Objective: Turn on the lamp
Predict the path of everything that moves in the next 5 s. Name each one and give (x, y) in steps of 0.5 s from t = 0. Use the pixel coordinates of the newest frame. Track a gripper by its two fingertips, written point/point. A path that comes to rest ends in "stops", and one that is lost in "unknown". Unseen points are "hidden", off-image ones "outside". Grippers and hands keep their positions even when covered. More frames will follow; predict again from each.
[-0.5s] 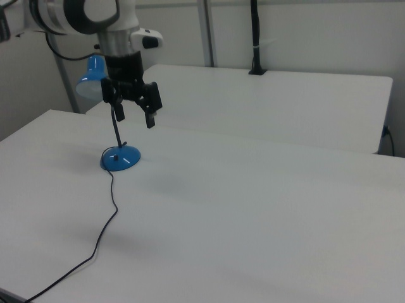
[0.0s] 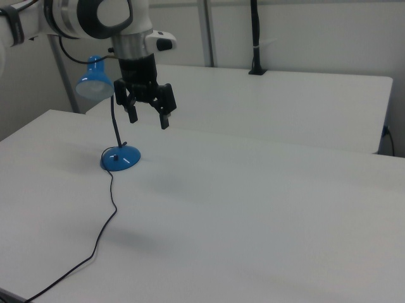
gripper: (164, 128)/(136, 123) (167, 128)/(138, 122) (149, 120)/(138, 118) (125, 130)/(124, 130) (124, 142)/(124, 142) (120, 155)/(120, 155) (122, 156)/(122, 156) (121, 148)/(121, 148) (119, 146)/(119, 146) (117, 150)/(117, 150) (113, 154)/(113, 154)

